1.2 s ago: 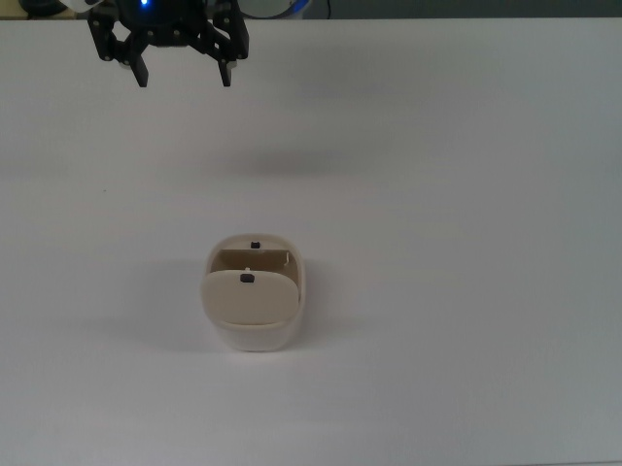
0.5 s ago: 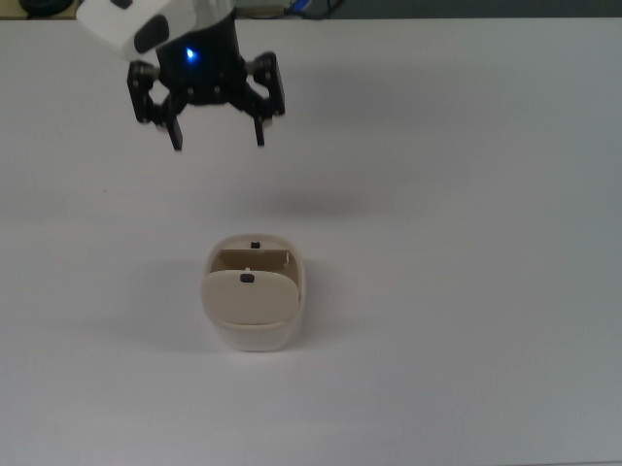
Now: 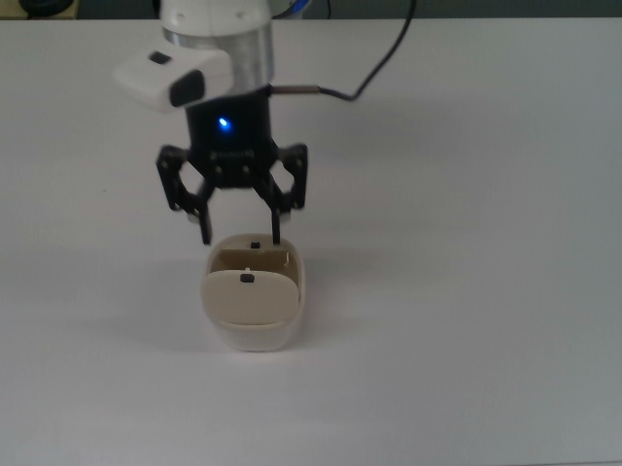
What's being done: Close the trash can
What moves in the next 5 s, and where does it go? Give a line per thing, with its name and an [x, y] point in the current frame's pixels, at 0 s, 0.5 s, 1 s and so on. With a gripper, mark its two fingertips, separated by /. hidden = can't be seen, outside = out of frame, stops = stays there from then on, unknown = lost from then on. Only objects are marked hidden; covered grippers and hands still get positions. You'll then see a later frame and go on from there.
white trash can lid: [250, 297] [250, 297] [250, 293] [252, 283] stops
gripper: [209, 239]/[274, 239] [250, 296]/[271, 298] [247, 295]/[248, 295] [244, 268]/[244, 268] [254, 257]/[254, 256] [255, 256]/[256, 256] [249, 256]/[255, 255] [215, 211]/[261, 212] [200, 162]/[271, 164] [185, 127]/[258, 131] [185, 127]/[257, 131]

